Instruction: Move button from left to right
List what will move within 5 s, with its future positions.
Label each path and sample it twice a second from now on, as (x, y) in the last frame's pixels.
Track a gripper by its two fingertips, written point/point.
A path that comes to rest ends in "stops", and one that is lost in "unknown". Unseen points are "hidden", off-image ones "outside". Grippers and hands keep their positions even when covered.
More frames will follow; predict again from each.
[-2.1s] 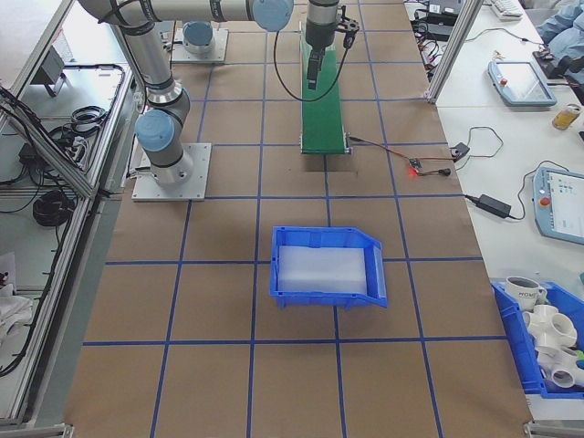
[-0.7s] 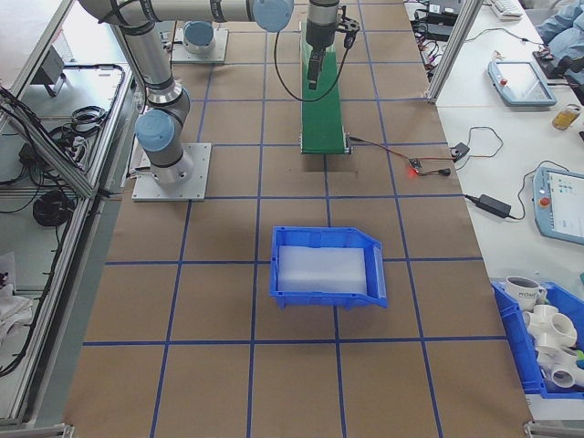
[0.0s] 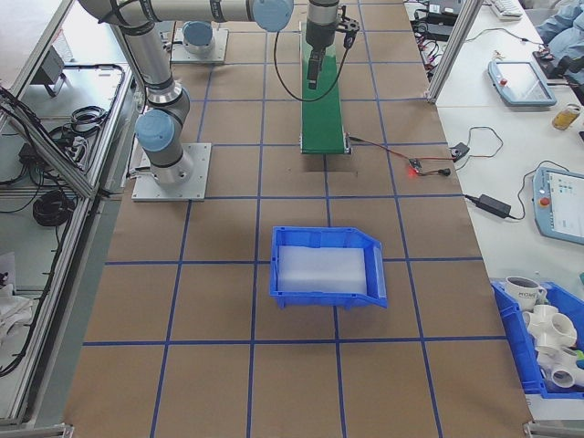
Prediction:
black two-finger gripper: (312, 89)/(312, 80) (313, 90)/(313, 81) (315, 90)/(315, 81) (317, 91)/(317, 82) (318, 93)/(319, 83) (319, 95)/(321, 86) (322, 99)/(324, 90) (326, 106)/(328, 96) (331, 113)/(332, 103) stops

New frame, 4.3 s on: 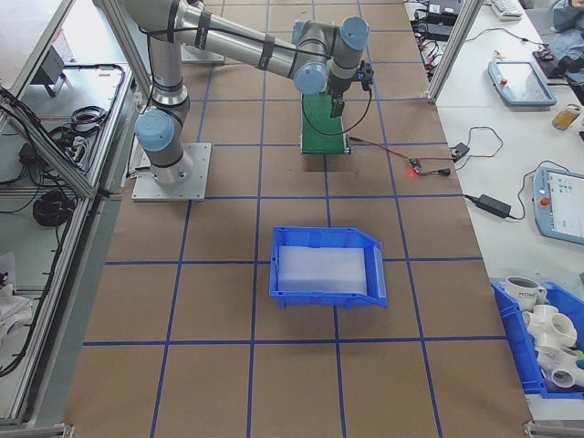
green push button: hidden hidden (324, 102) (324, 110) (328, 118) (332, 124) (337, 133) (337, 164) (334, 199) (331, 238) (328, 261)
black two-finger gripper: (334, 117)/(335, 107) (334, 113)/(334, 103) (333, 109)/(334, 100) (330, 117)/(331, 109) (333, 125)/(332, 117) (337, 131)/(335, 123) (340, 139)/(337, 132) (342, 170)/(334, 163) (340, 205)/(329, 199) (338, 242)/(325, 237) (338, 263)/(321, 258)

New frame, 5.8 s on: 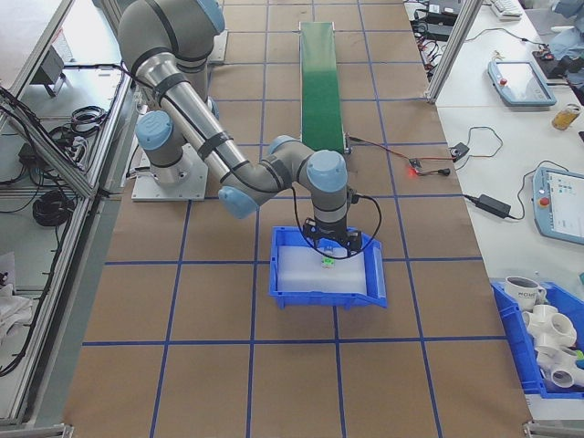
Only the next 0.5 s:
black two-finger gripper: (348, 255)/(316, 247) (345, 195)/(320, 181)

